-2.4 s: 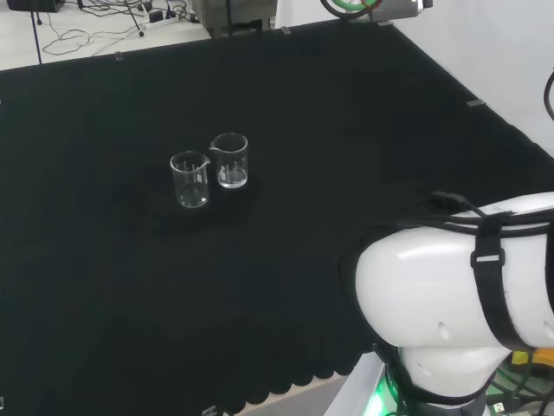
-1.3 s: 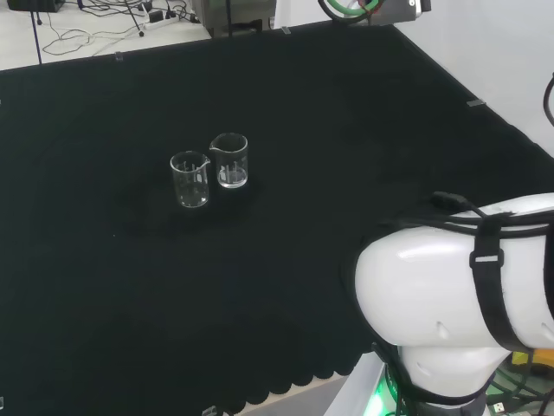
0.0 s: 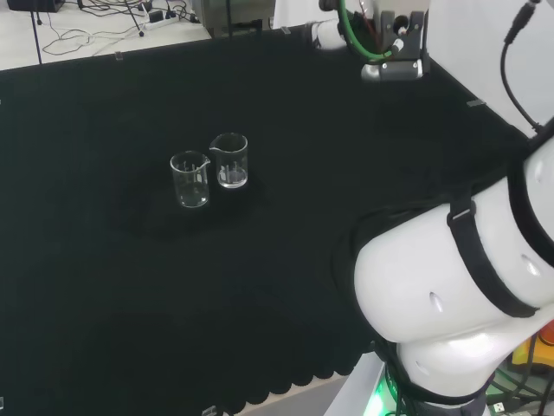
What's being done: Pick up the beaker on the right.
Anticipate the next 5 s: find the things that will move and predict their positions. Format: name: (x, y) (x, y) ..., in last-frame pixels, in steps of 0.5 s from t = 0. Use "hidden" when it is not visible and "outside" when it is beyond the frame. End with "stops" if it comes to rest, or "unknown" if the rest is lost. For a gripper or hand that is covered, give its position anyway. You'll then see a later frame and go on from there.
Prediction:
robot's hand: (322, 13) (308, 50) (291, 70) (290, 77) (288, 93) (283, 100) (273, 116) (263, 129) (253, 134) (246, 144) (244, 143)

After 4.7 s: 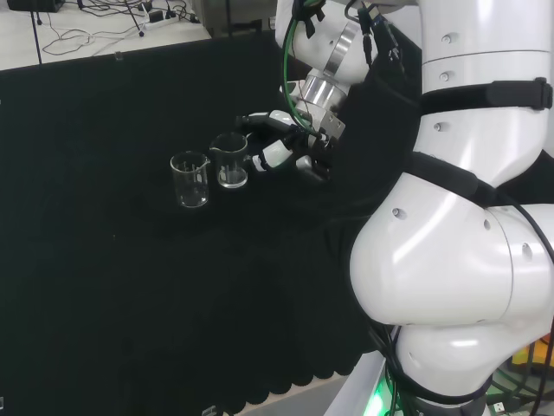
robot's hand: (246, 144) (242, 143) (235, 142) (226, 146) (227, 149) (229, 138) (230, 139) (229, 141) stops

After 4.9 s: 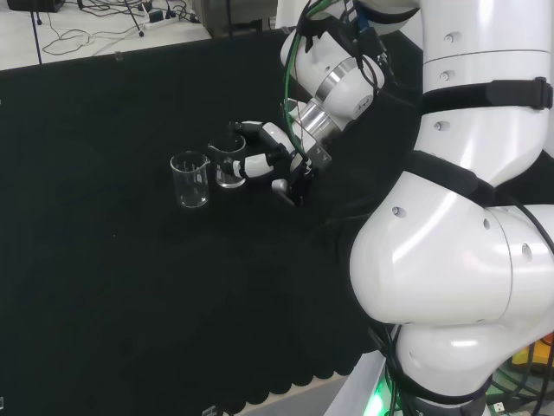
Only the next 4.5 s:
clear glass beaker: (229, 160) (229, 160) (229, 160) (229, 160) (229, 160) (231, 157) (235, 153) (241, 143) (249, 133) (252, 129)
robot's hand: (227, 143) (225, 143) (223, 144) (222, 144) (225, 147) (217, 150) (225, 149) (236, 136) (242, 126) (247, 124)

